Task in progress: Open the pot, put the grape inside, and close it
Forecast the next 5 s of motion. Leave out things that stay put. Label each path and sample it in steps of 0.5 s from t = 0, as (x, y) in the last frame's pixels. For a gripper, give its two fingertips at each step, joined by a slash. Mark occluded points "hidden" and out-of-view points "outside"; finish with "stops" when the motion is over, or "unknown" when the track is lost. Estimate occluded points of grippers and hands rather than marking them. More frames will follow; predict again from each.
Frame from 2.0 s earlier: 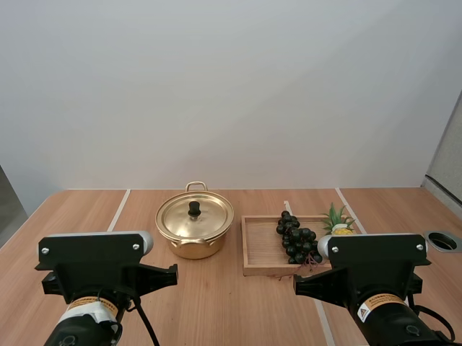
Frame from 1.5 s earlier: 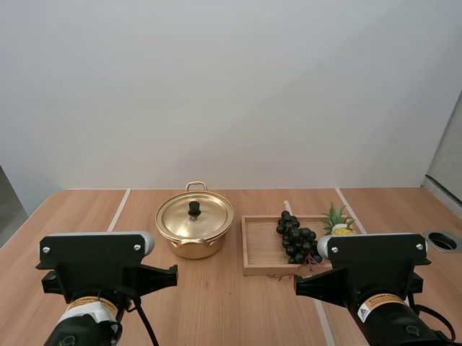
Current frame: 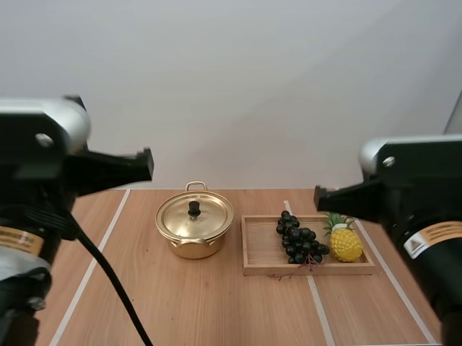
robot's left gripper: (71, 107)/(71, 107) outside outside outside outside outside/(132, 22) (130, 103)/(167, 125) (156, 142)/(180, 164) (170, 171)/(187, 191) (188, 190)/(201, 210) (188, 205)/(202, 222)
robot's right gripper: (368, 160)/(368, 160) outside outside outside outside (340, 6)/(395, 5) (308, 96)/(354, 84) (304, 143)/(343, 125) stops

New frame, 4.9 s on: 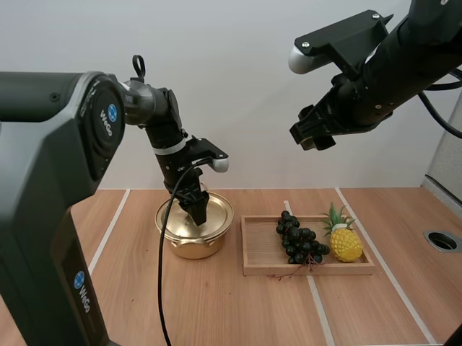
gold pot lid with black knob: (195, 216) (195, 216) (195, 216) (190, 170) (182, 94) (175, 17) hidden hidden hidden hidden hidden
robot's left gripper: (188, 205)/(201, 222) (190, 199)/(203, 217) (190, 202)/(203, 219) (194, 207)/(200, 213) (190, 134)/(197, 141) outside/(179, 5) outside outside outside stops
robot's right gripper: (303, 143)/(342, 124) (301, 142)/(340, 124) (301, 142)/(340, 124) (301, 142)/(340, 124) (290, 139)/(330, 124) (285, 138)/(324, 123) (292, 142)/(331, 126) (282, 177)/(314, 166) (287, 231)/(316, 220) (285, 240)/(313, 229) (286, 245)/(312, 233)

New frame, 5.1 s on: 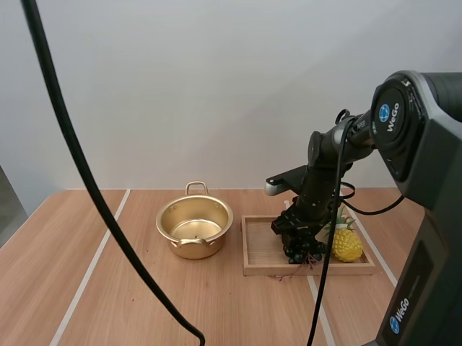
bunch of dark grapes: (300, 241) (297, 241) (300, 231) (308, 204) (276, 175) (228, 181) (218, 192) (209, 202) (202, 212) (197, 221) (195, 223)
robot's right gripper: (285, 246)/(311, 235) (283, 247)/(305, 238) (291, 237)/(300, 234) (302, 197)/(310, 193) (271, 160)/(279, 155) (214, 172)/(221, 167) (208, 184)/(214, 180) (192, 191)/(198, 186) (187, 203)/(192, 199) (191, 225)/(196, 220) (191, 227)/(196, 223)

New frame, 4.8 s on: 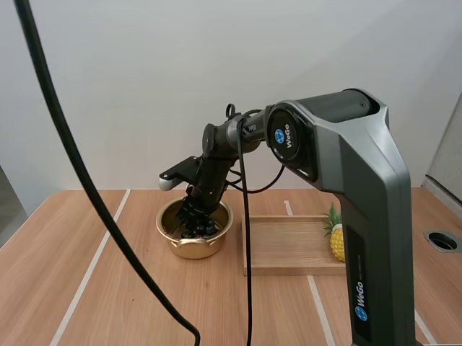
robot's left gripper: outside outside outside outside outside outside outside outside outside outside (166, 46)/(178, 56)
robot's right gripper: (191, 227)/(196, 223) (183, 230)/(194, 222) (174, 227)/(195, 213) (179, 178)/(202, 161) (196, 147)/(223, 126) (227, 104)/(260, 76) (274, 127)/(312, 91) (298, 183)/(330, 151) (317, 166)/(317, 166) stops

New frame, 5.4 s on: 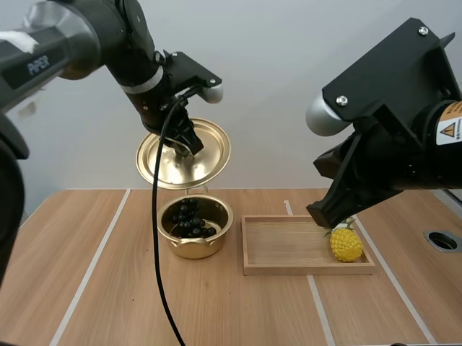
gold pot lid with black knob: (183, 154) (190, 182) (193, 202) (191, 208) (193, 212) (195, 214) stops
robot's left gripper: (179, 141)/(187, 150) (191, 181)/(197, 188) (189, 195)/(195, 201) (189, 197)/(195, 204) (190, 204)/(196, 210) (192, 208)/(198, 214) (192, 209)/(198, 215) (188, 207)/(202, 219) (187, 171)/(206, 187) (168, 73)/(193, 98) outside/(167, 28)

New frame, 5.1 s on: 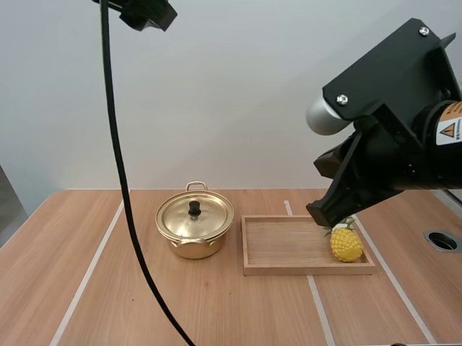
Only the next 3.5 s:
robot's left gripper: outside/(161, 12) (101, 3)/(101, 3) (53, 55)/(54, 55) (71, 119)/(71, 119) (90, 147)/(90, 147) (126, 194)/(126, 194) (130, 239)/(130, 239) (131, 248)/(131, 248)
robot's right gripper: (320, 165)/(320, 165) (331, 163)/(331, 163) (397, 130)/(397, 130) (406, 125)/(406, 125) (375, 162)/(375, 162) (339, 220)/(339, 220) (332, 255)/(332, 255) (335, 258)/(335, 258)

